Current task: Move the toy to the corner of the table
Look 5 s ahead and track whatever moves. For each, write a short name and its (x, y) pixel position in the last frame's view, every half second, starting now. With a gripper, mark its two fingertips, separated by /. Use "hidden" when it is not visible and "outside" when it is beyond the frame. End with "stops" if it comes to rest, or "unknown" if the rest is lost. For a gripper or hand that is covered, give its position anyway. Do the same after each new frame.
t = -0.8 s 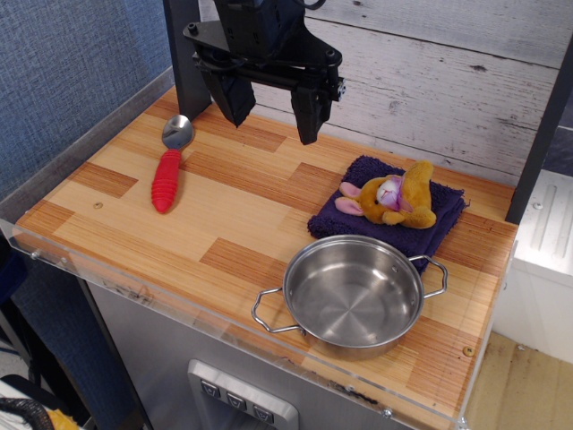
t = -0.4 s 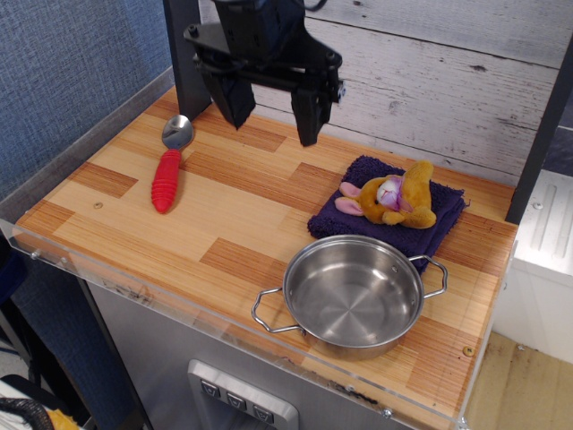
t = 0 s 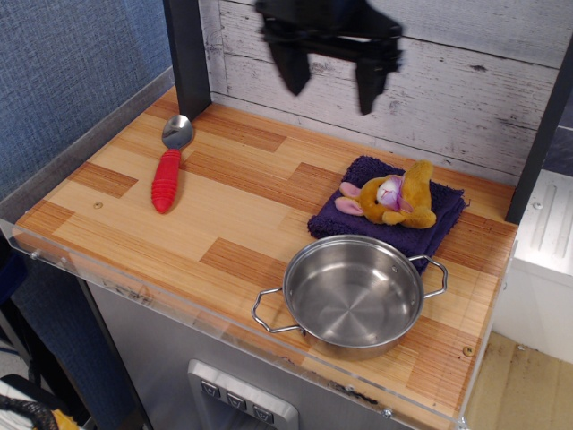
yellow plush rabbit toy: (392, 199) (392, 199) (392, 201) (393, 205) (394, 210) (393, 212) (399, 211) (420, 173) (369, 127) (288, 109) (242, 120)
black robot gripper: (296, 95)/(365, 114) (341, 126)/(404, 153) (369, 154)/(427, 186) (372, 175)/(427, 209) (374, 197)/(426, 232) (377, 202)/(420, 230) (389, 199)/(420, 219) (410, 158)/(439, 174) (358, 112)/(386, 125) (275, 96)/(305, 106) (228, 110)/(258, 116)

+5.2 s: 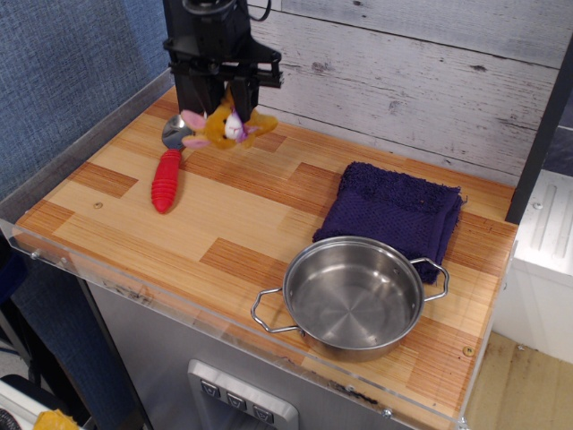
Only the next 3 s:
yellow plush rabbit toy: (227, 126) (204, 135) (189, 135) (185, 134) (184, 130) stops
black robot gripper: (213, 116)/(244, 122) (188, 124)/(219, 129) (169, 129)/(204, 133) (156, 130)/(205, 133) (167, 100)/(220, 104) (184, 63)/(240, 68) (198, 41)/(252, 49)

